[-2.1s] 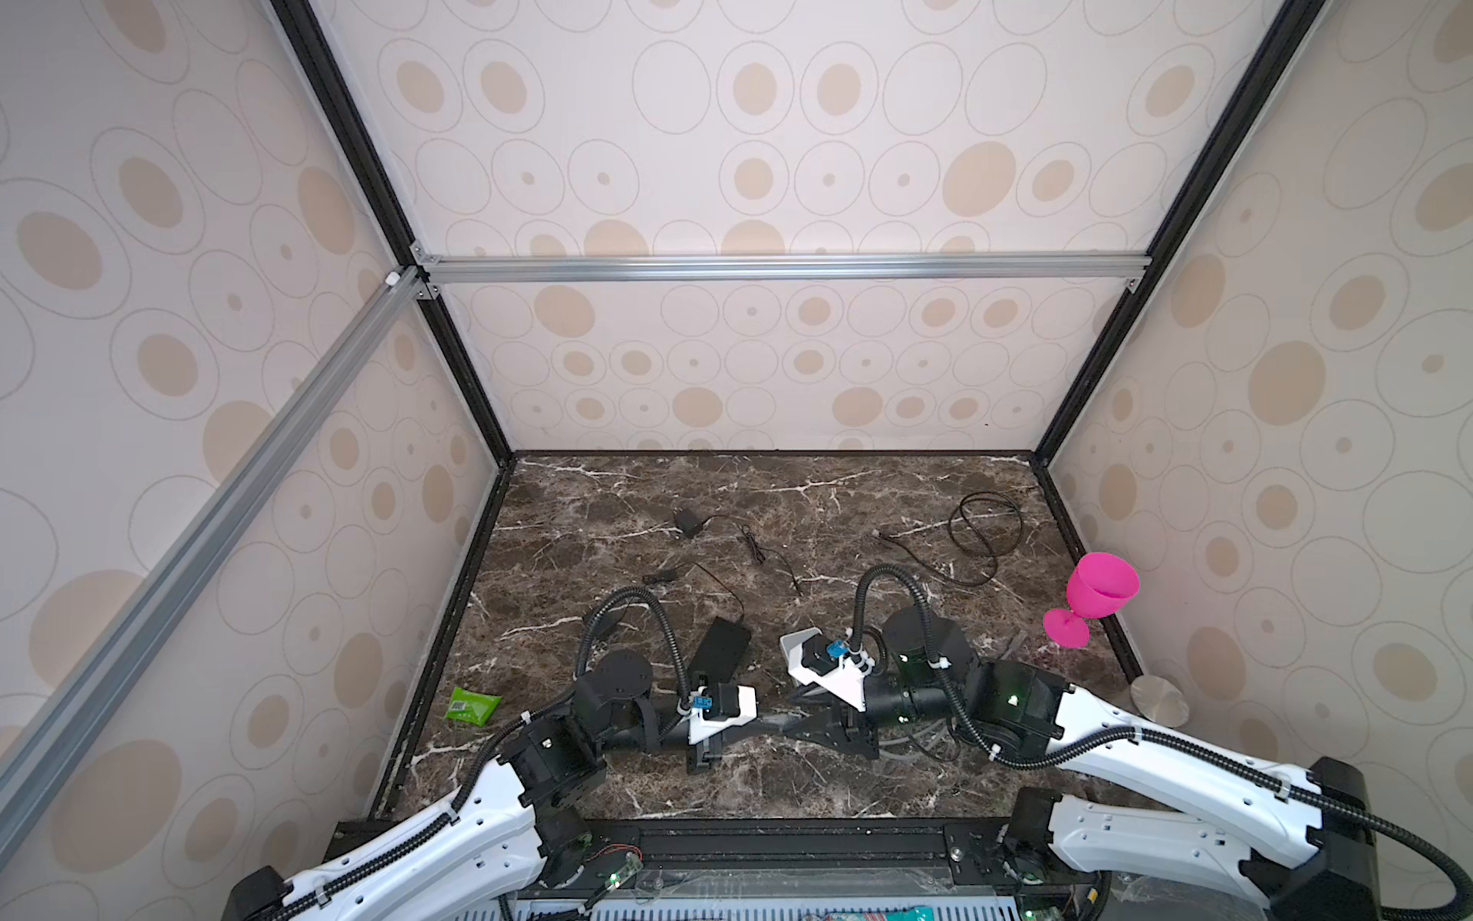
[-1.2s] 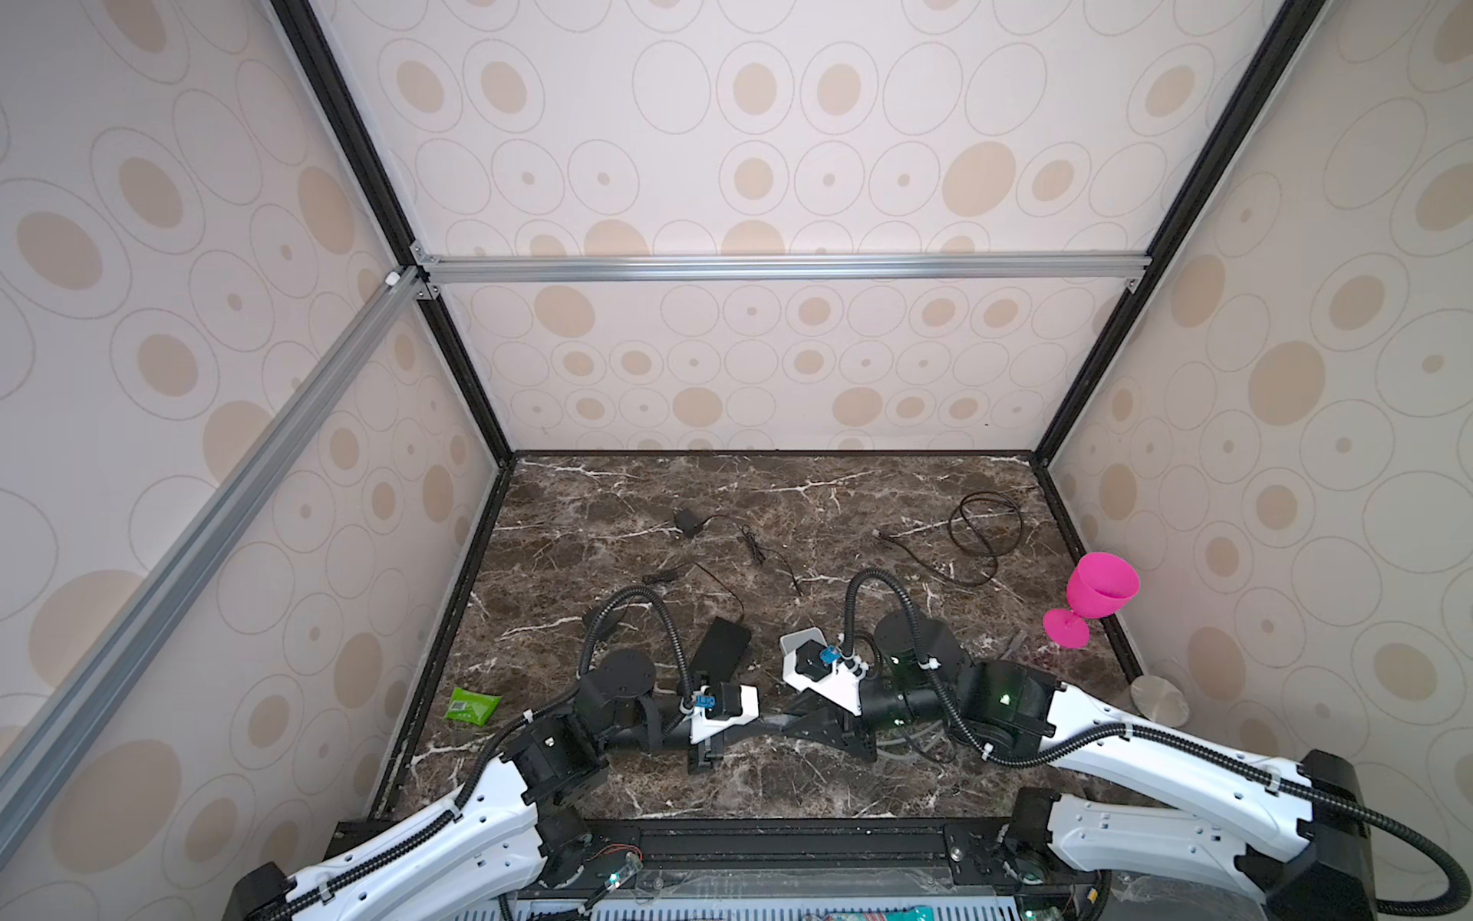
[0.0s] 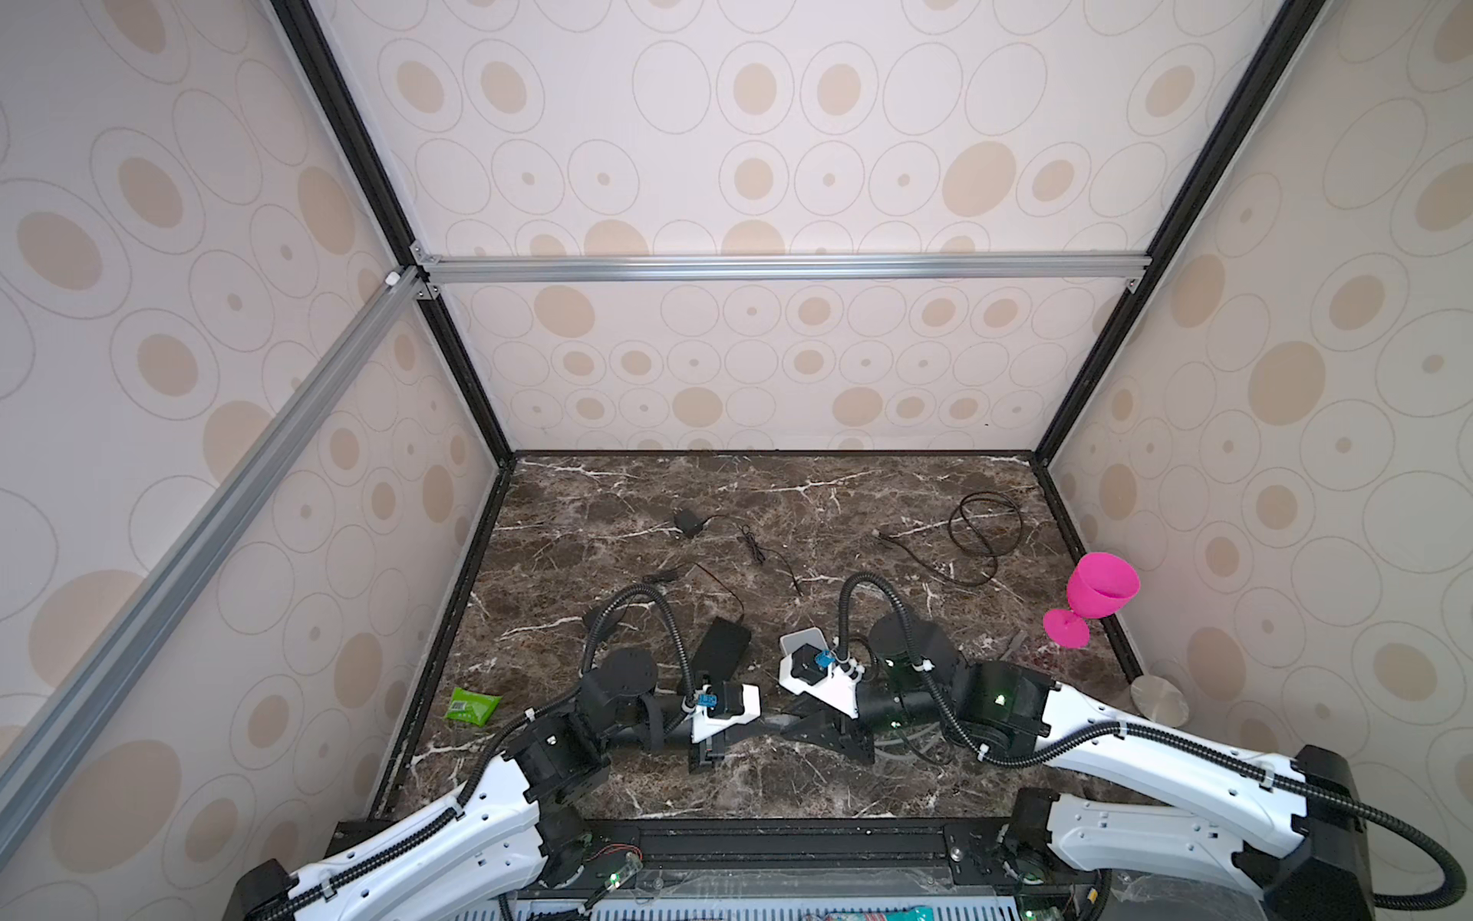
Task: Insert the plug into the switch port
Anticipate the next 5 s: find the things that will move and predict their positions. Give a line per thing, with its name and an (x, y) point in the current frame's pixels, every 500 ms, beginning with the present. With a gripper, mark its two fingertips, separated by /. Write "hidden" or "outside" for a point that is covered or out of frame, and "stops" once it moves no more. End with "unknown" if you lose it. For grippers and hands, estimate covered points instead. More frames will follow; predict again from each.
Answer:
small light grey box: (810, 659) (810, 659) (810, 659) (815, 657) (827, 654) (838, 652) stops
left gripper: (780, 718)/(780, 728) (782, 717)/(782, 727) (774, 705)/(782, 723) (754, 684)/(768, 716) (733, 673)/(736, 705) (717, 663)/(710, 695) (712, 655)/(703, 685) (698, 646)/(689, 674) stops
right gripper: (776, 725)/(778, 734) (776, 726)/(778, 735) (778, 720)/(782, 729) (788, 697)/(794, 706) (802, 668)/(810, 674) (813, 646)/(822, 651) (796, 678)/(805, 684) (783, 711)/(792, 717) (796, 726)/(805, 732) (804, 698)/(813, 704) (773, 714)/(783, 721)

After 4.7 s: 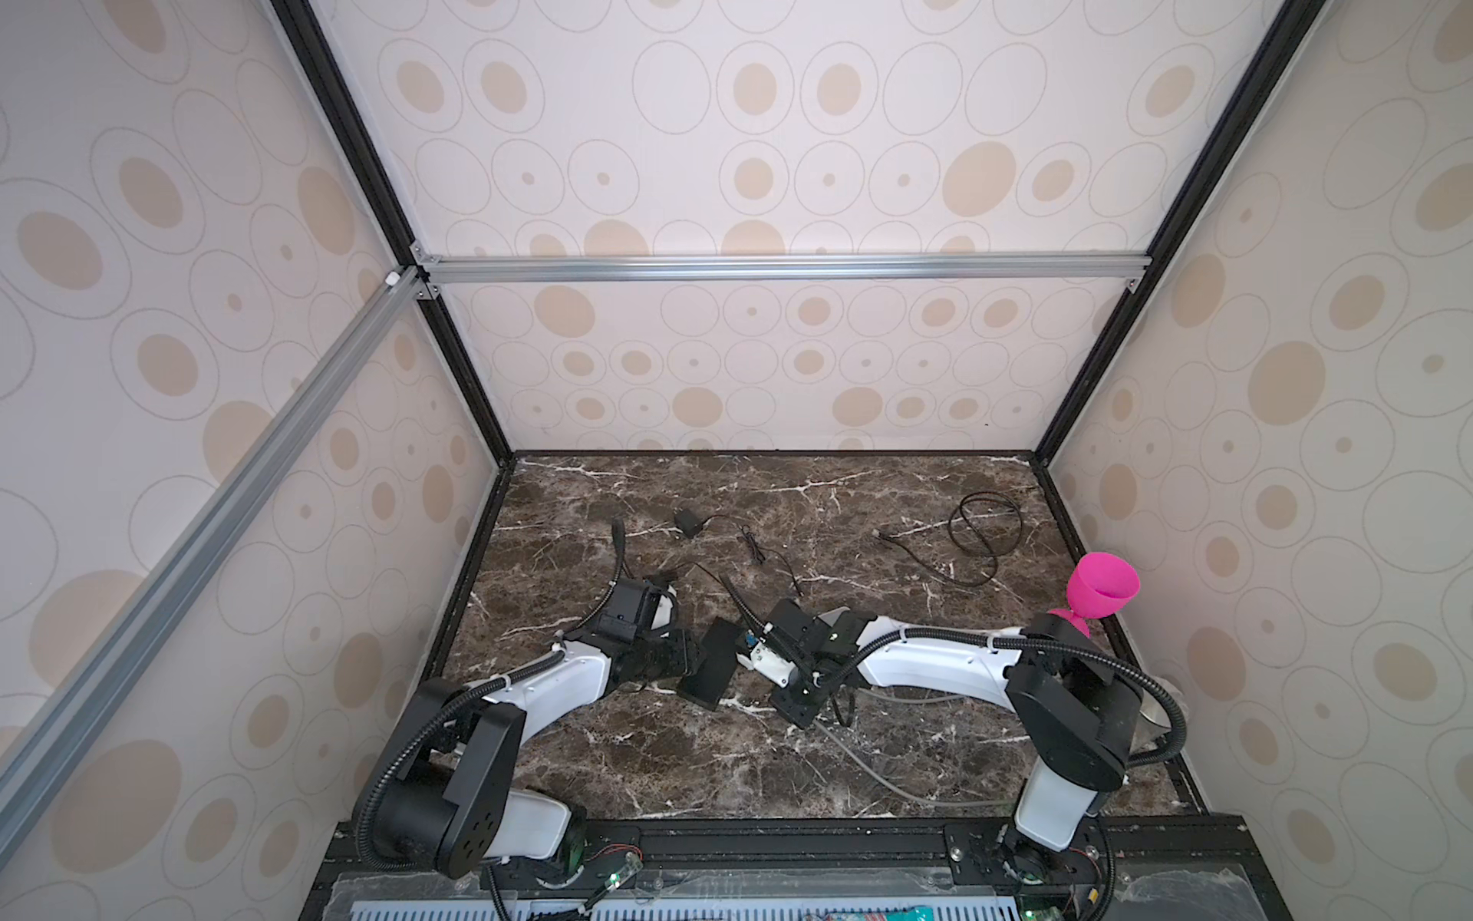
right gripper: (787, 714)/(796, 721) (764, 714)/(773, 721) (753, 709)/(762, 716) (749, 709)/(758, 716) (748, 709)/(757, 716) (748, 709)/(757, 716) (750, 711)/(759, 718) (750, 713)/(759, 720) (746, 713)/(755, 719) stops

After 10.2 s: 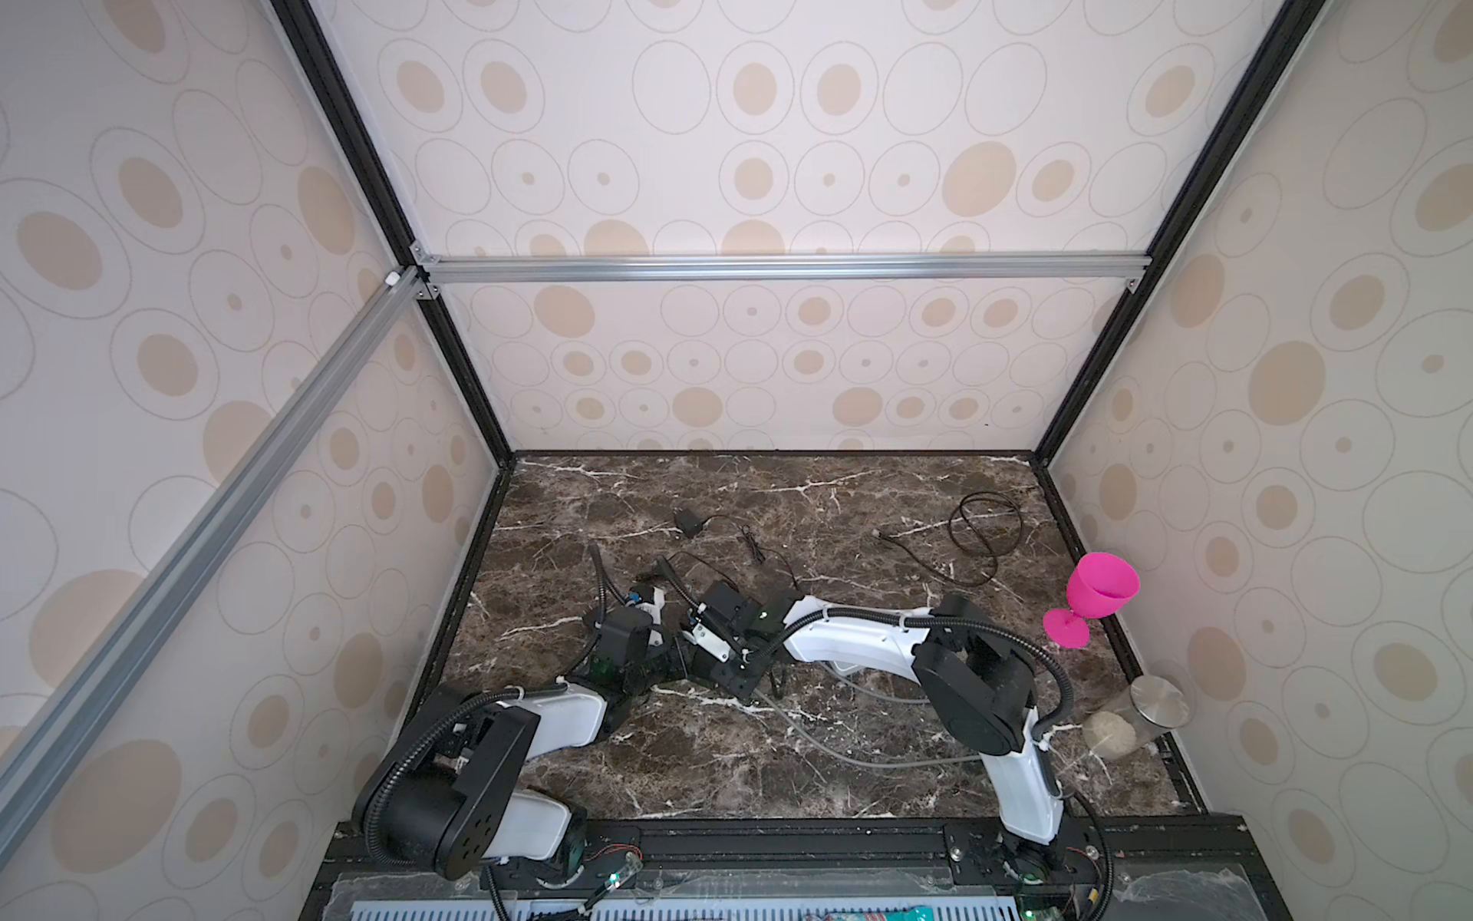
black network switch: (704, 654) (702, 659) (690, 679) stops
right gripper: (725, 686)/(734, 693) (730, 700)/(739, 707) (718, 726)/(727, 732) (714, 741)/(723, 748) (737, 714)/(749, 723) (761, 687)/(775, 697) (780, 663)/(796, 674) (781, 648)/(797, 660) (782, 634)/(798, 645) stops

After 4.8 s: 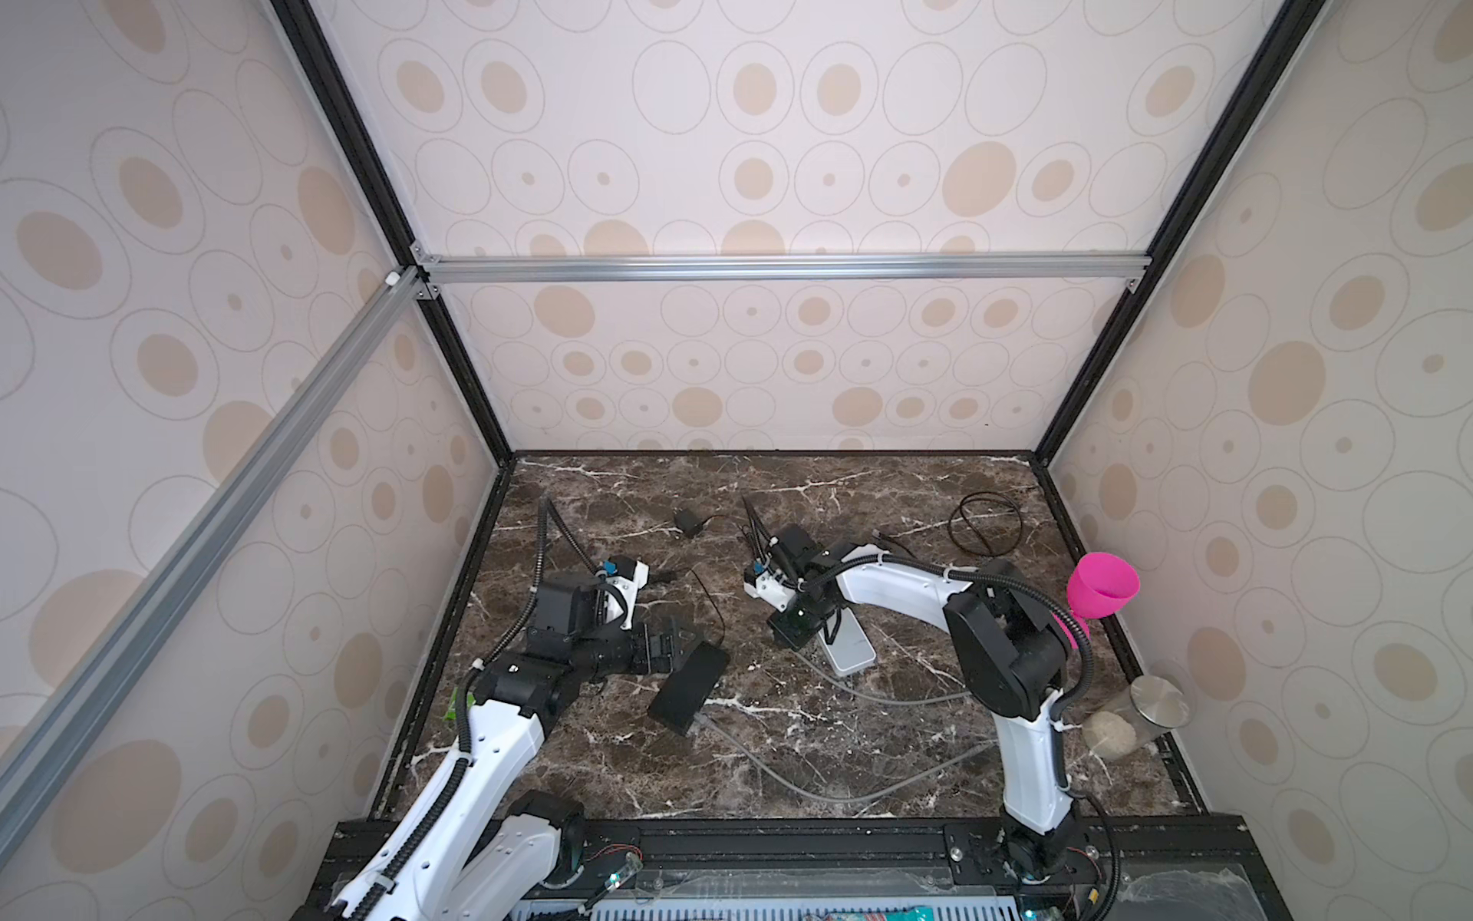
left gripper: (693, 638)/(686, 668) (695, 638)/(688, 668) (743, 648)/(731, 675) (764, 683)/(755, 703) (756, 729)/(756, 739) (764, 728)/(764, 737) stops
right gripper: (778, 635)/(794, 647) (808, 635)/(819, 645) (798, 648)/(805, 658) (792, 676)/(796, 685) (785, 715)/(790, 724) (772, 729)/(777, 738) (766, 728)/(771, 737) (769, 728)/(773, 737) (785, 723)/(787, 732) (774, 726)/(776, 735) (768, 729)/(770, 738)

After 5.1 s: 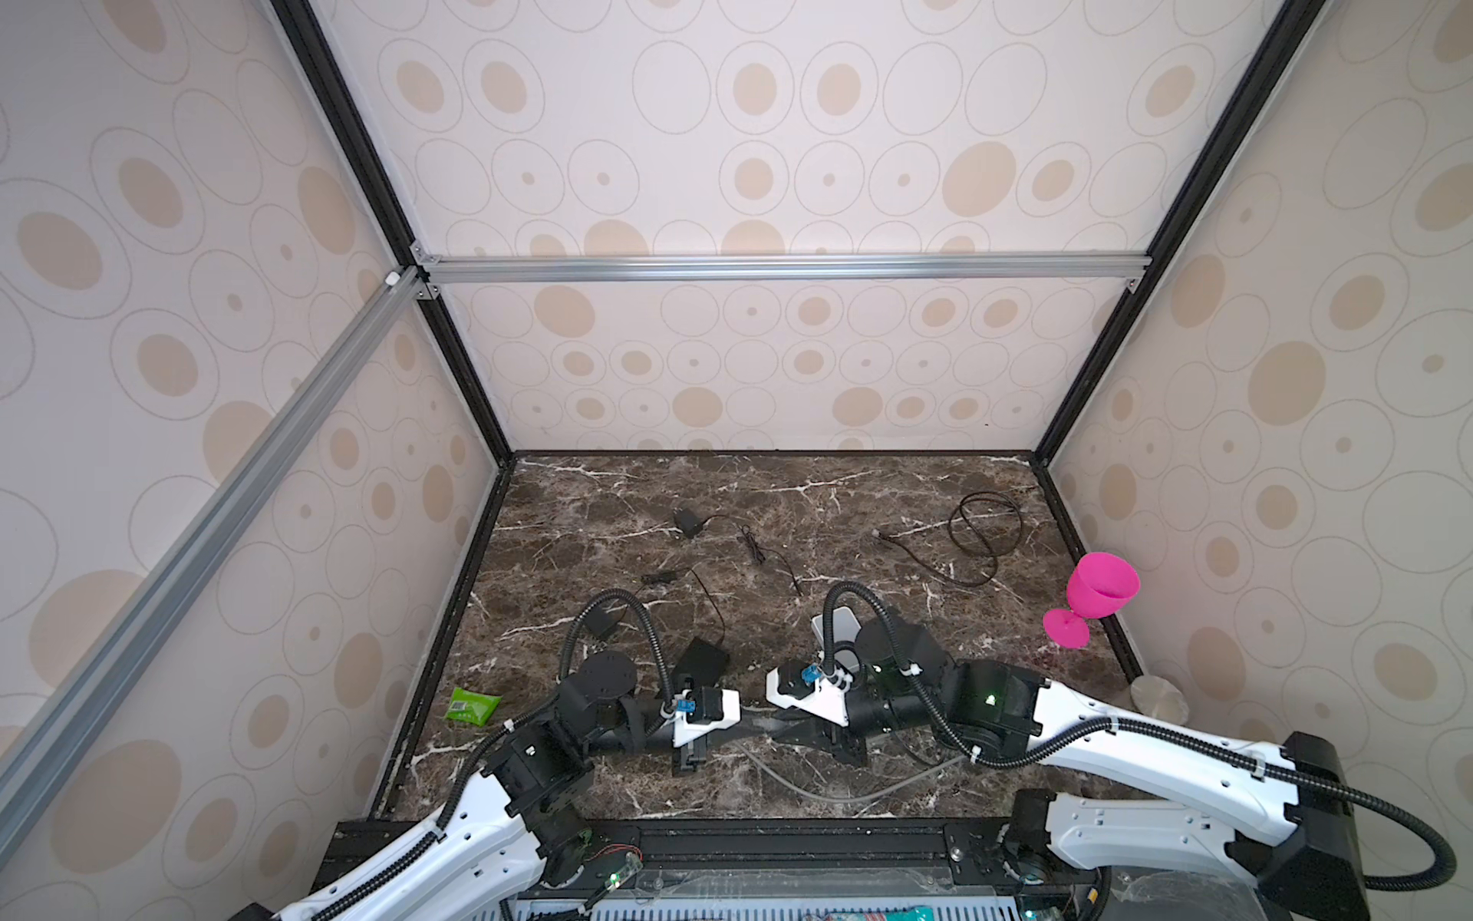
left gripper: (769, 723)/(769, 732) (769, 723)/(769, 732) (769, 725)/(769, 734) (768, 720)/(766, 731) (752, 652)/(732, 689) (710, 659)/(697, 698) (698, 659)/(686, 697) (686, 660)/(675, 696) (675, 660)/(666, 695) (682, 653)/(670, 686) (684, 652)/(672, 684)
right gripper: (769, 730)/(771, 739) (769, 730)/(771, 739) (769, 730)/(771, 739) (770, 726)/(773, 735) (788, 671)/(797, 684) (793, 684)/(802, 693) (777, 690)/(786, 699) (761, 697)/(770, 704) (745, 702)/(754, 709) (731, 697)/(740, 704) (727, 693)/(736, 700)

